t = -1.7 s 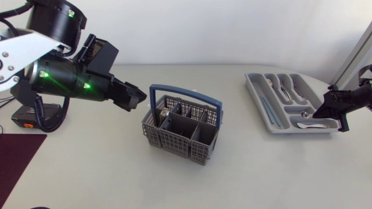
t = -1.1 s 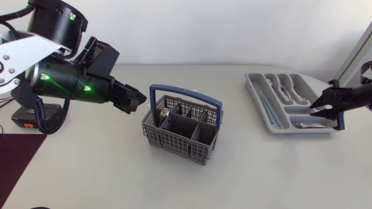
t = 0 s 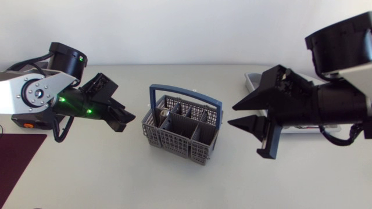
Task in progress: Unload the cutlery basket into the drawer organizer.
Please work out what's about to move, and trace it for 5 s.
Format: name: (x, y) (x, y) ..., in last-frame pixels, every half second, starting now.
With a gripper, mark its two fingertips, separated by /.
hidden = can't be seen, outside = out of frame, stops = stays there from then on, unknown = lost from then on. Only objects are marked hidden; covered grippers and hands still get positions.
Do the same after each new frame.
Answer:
gray cutlery basket with blue handle: (183, 127) (184, 127) (196, 125) (205, 124) (205, 124) (205, 124) (205, 124) (204, 123) stops
small metal spoon: (164, 121) (165, 121) (174, 124) (180, 125) stops
robot's left gripper: (125, 109)/(136, 119) (138, 120)/(143, 126) (154, 125)/(157, 131) (163, 135)/(166, 142) (162, 133)/(166, 140) (164, 135)/(167, 143) (165, 136)/(169, 143) stops
robot's right gripper: (227, 126)/(232, 111) (207, 129)/(209, 124) (224, 117)/(226, 114) (227, 116)/(231, 110) (198, 119)/(204, 112) (184, 121)/(193, 114) (179, 117)/(189, 111) (179, 124)/(189, 118) (179, 120)/(184, 117) (181, 119)/(184, 117) (179, 119)/(187, 112)

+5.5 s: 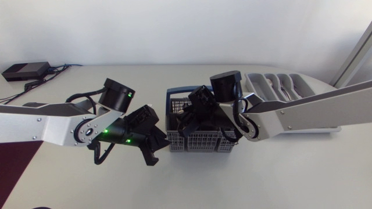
gray cutlery basket with blue handle: (202, 122) (202, 123) (202, 124) (203, 124) (205, 124) (209, 126) stops
small metal spoon: (179, 124) hidden hidden hidden hidden hidden hidden hidden (241, 117) (267, 116) (311, 115)
robot's right gripper: (176, 118)/(184, 111) (172, 121)/(174, 118) (174, 128)/(175, 126) (175, 132)/(177, 129) (177, 138)/(177, 137) (181, 138)/(181, 138) (182, 132)/(182, 132) (190, 126)/(190, 126) (231, 121)/(231, 121) (295, 129)/(295, 129) (314, 117)/(314, 117)

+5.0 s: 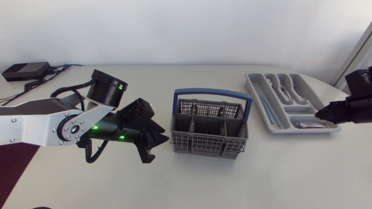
small metal spoon: (311, 115) (309, 120) (320, 119) (322, 125) (315, 126) (309, 120) (308, 121) (309, 124) (310, 125) hidden hidden
robot's left gripper: (165, 132)/(169, 141) (164, 132)/(168, 140) (165, 129)/(169, 138) (165, 130)/(170, 139) (165, 128)/(170, 137) (165, 128)/(169, 137) (165, 128)/(169, 137) (165, 128)/(169, 137) (165, 128)/(169, 137) (164, 128)/(169, 137) (158, 122)/(163, 130)
robot's right gripper: (314, 117)/(314, 117) (304, 123)/(304, 123) (317, 115)/(317, 115) (317, 123)/(317, 123) (314, 130)/(314, 130) (308, 118)/(308, 118) (305, 121)/(305, 121) (303, 121)/(303, 121) (302, 123)/(304, 124) (304, 110)/(320, 118) (270, 105)/(286, 110)

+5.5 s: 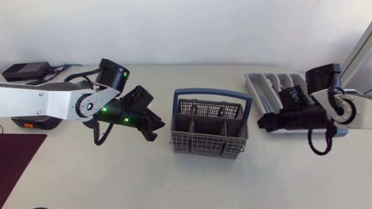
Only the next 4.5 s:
gray cutlery basket with blue handle: (210, 125) (202, 121) (194, 117) (189, 114) (188, 110) stops
robot's left gripper: (161, 121)/(165, 127) (167, 128)/(169, 131) (158, 123)/(160, 126) (154, 118)/(157, 120) (154, 114)/(157, 117) (144, 104)/(149, 108) (112, 82)/(130, 94) (80, 80)/(106, 93) (61, 78)/(93, 91) (51, 89)/(85, 100)
robot's right gripper: (257, 125)/(265, 123) (241, 129)/(241, 129) (227, 121)/(227, 121) (221, 113)/(221, 113) (219, 110)/(219, 110) (233, 107)/(237, 107) (252, 99)/(277, 95) (275, 101)/(305, 95) (287, 114)/(322, 105) (294, 123)/(330, 116)

